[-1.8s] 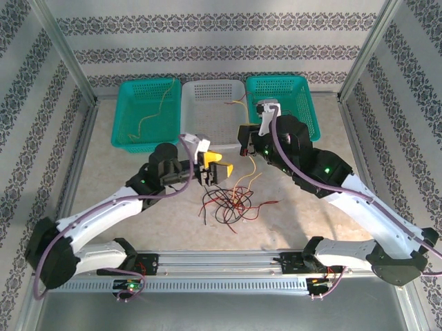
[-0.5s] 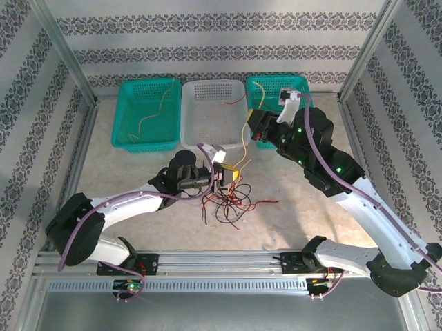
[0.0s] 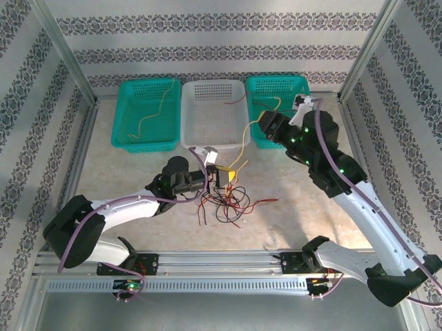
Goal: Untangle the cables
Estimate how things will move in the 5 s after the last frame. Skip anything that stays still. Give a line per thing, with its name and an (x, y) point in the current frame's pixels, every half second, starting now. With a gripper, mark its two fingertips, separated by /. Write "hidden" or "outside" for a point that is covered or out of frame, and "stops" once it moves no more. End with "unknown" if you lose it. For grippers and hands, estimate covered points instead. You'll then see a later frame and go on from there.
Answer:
yellow cable: (247, 143) (213, 150) (202, 148) (183, 149) (179, 131) (176, 120) (159, 99) (142, 79) (165, 107) (168, 112) (168, 112)
red cable: (231, 195) (229, 193) (229, 191) (224, 182) (212, 175) (209, 176) (209, 173) stops
red cable: (233, 203) (233, 200) (233, 197) (225, 192) (214, 187) (213, 186) (214, 184) stops
red cable: (236, 203) (229, 206) (229, 206) (224, 203) (218, 198) stops
short black cable: (225, 201) (224, 203) (222, 203) (221, 197) (217, 193) stops
long black cable: (227, 204) (226, 206) (222, 206) (221, 202) (217, 199) stops
robot's left gripper: (234, 172)/(234, 172) (234, 160)/(234, 160) (226, 156)/(226, 156) (199, 148)/(199, 148) (196, 145)/(196, 145) (202, 147)/(202, 147) (181, 130)/(181, 130) (146, 96)/(146, 96) (136, 114)/(143, 109) (130, 108)/(140, 102) (156, 109)/(162, 106)
robot's right gripper: (261, 115)/(265, 117) (238, 162)/(250, 165) (250, 160)/(250, 160) (247, 168)/(255, 172) (226, 180)/(242, 181) (217, 170)/(233, 170) (224, 167)/(228, 168) (228, 180)/(235, 180) (234, 179)/(241, 180) (238, 178)/(248, 179) (236, 175)/(248, 176)

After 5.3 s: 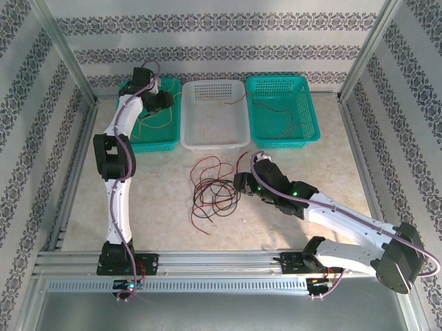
yellow cable: (168, 112) (168, 112) (159, 108) (145, 107) (147, 109) (149, 111) stops
red cable: (209, 171) (209, 171) (209, 171) (209, 171) (209, 171) (209, 171) (209, 171) (213, 166) (218, 149) (238, 117) (263, 103)
robot's left gripper: (164, 107)/(171, 104) (166, 106)/(172, 104) (165, 109)/(165, 109) (137, 87)/(137, 87) (144, 117)/(150, 109) (125, 93)/(132, 84) (170, 151)/(178, 148) (187, 183)/(195, 181) (199, 176)/(208, 175) (192, 187)/(200, 185) (179, 179)/(189, 176)
robot's right gripper: (237, 178)/(249, 180) (241, 175)/(253, 178) (243, 175)/(252, 177) (241, 178)/(250, 179) (237, 178)/(247, 180) (229, 173)/(244, 175) (223, 169)/(234, 169) (222, 166)/(222, 166) (223, 152)/(223, 152) (255, 111)/(256, 111) (288, 81)/(289, 81)

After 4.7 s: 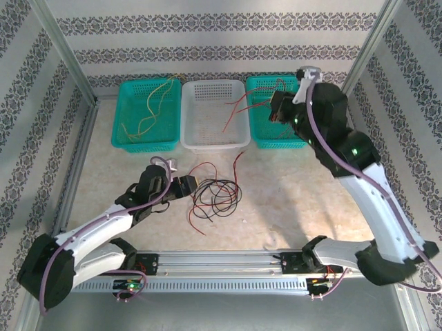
red cable: (254, 101) (270, 104) (276, 113) (278, 121) stops
short black cable: (215, 192) (215, 192) (215, 192) (215, 192) (215, 192) (215, 192) (215, 192) (215, 192) (218, 182) (219, 170) (222, 165)
robot's left gripper: (189, 184)/(197, 182) (174, 180)/(186, 177) (168, 183)/(183, 180) (175, 192)/(186, 190) (183, 187)/(189, 186) (181, 179)/(181, 179) (169, 186)/(176, 184) (176, 188)/(183, 187) (197, 188)/(207, 188) (213, 180)/(222, 181) (208, 180)/(213, 181)
robot's right gripper: (276, 94)/(276, 94) (287, 81)/(289, 82) (272, 96)/(283, 99) (235, 174)/(248, 173) (232, 180)/(244, 179) (229, 184)/(241, 184) (229, 201)/(238, 202) (230, 203)/(231, 204) (230, 185)/(231, 185) (228, 168)/(229, 168) (235, 161)/(235, 161)

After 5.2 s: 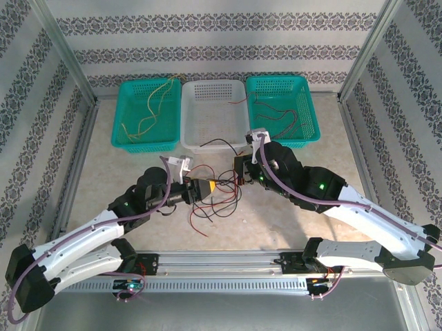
red cable: (209, 179) (209, 179) (209, 179) (209, 179) (209, 179) (209, 179) (209, 179) (209, 179) (209, 179) (209, 178) (211, 169)
short black cable: (223, 164) (221, 159) (226, 139) (236, 101) (215, 110) (219, 123) (222, 132) stops
robot's left gripper: (209, 183)/(214, 184) (205, 178)/(205, 178) (160, 179)/(160, 179) (157, 189)/(168, 183) (172, 186)/(181, 183) (174, 183)/(181, 181) (179, 196)/(189, 195) (174, 202)/(185, 201) (179, 199)/(188, 198) (180, 198)/(181, 198) (183, 169)/(183, 169)
robot's right gripper: (235, 159)/(236, 159) (236, 159)/(237, 159) (249, 136)/(249, 136) (246, 88)/(246, 88) (221, 78)/(229, 80) (220, 126)/(233, 125) (237, 187)/(248, 187) (232, 190)/(242, 191) (246, 175)/(257, 175) (247, 177)/(258, 178) (236, 176)/(248, 176)

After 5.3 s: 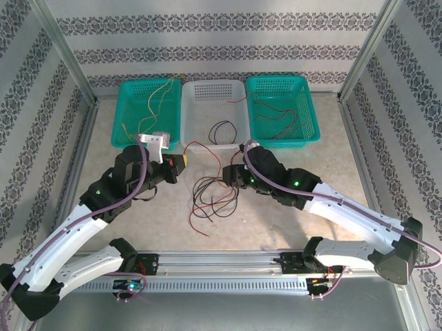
red cable: (212, 164) (211, 161) (207, 158) (204, 155) (210, 147) (215, 143) (220, 138) (223, 136) (225, 137) (226, 132) (229, 116)
red cable: (216, 197) (213, 194) (209, 190) (208, 188) (215, 189) (221, 186) (228, 183) (232, 181) (231, 183) (219, 183) (217, 179)
long black cable: (215, 197) (214, 197) (213, 195) (213, 194) (215, 194) (218, 193) (220, 192) (221, 191) (222, 192) (218, 195) (221, 199)
robot's left gripper: (185, 157)/(185, 157) (187, 155)/(187, 155) (184, 152)/(184, 152) (177, 153)/(178, 154) (169, 173)/(185, 174) (189, 176)/(203, 175) (196, 179)/(208, 177) (207, 177)/(216, 176) (204, 172)/(209, 174) (200, 173)/(208, 173) (202, 174)/(212, 174)
robot's right gripper: (225, 172)/(239, 171) (216, 169)/(231, 167) (204, 152)/(218, 149) (210, 148)/(210, 148) (221, 135)/(222, 134) (223, 130)/(223, 130) (223, 126)/(223, 125) (231, 115)/(231, 114) (229, 115)/(230, 115) (236, 110)/(237, 110) (247, 88)/(247, 88)

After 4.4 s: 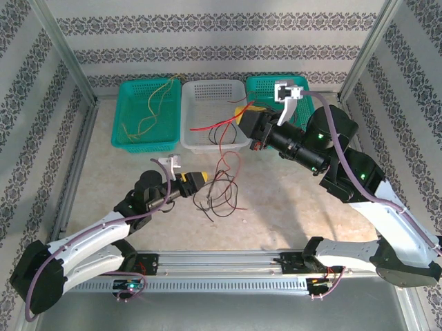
red cable: (226, 135) (229, 119) (265, 84) (279, 79) (276, 104) (276, 110) stops
robot's left gripper: (199, 175)/(206, 174) (200, 171)/(210, 171) (199, 177)/(209, 176) (184, 181)/(198, 180) (184, 179)/(198, 179) (179, 181)/(194, 183) (177, 189)/(192, 189) (177, 191)/(192, 190) (180, 193)/(194, 192) (178, 189)/(193, 189) (179, 194)/(194, 194)
robot's right gripper: (236, 110)/(237, 110) (242, 95)/(242, 95) (282, 58)/(283, 58) (299, 58)/(299, 58) (285, 84)/(295, 90) (259, 134)/(276, 136) (237, 186)/(249, 187) (251, 191)/(260, 193) (256, 178)/(262, 179) (254, 178)/(263, 179) (242, 193)/(253, 193)

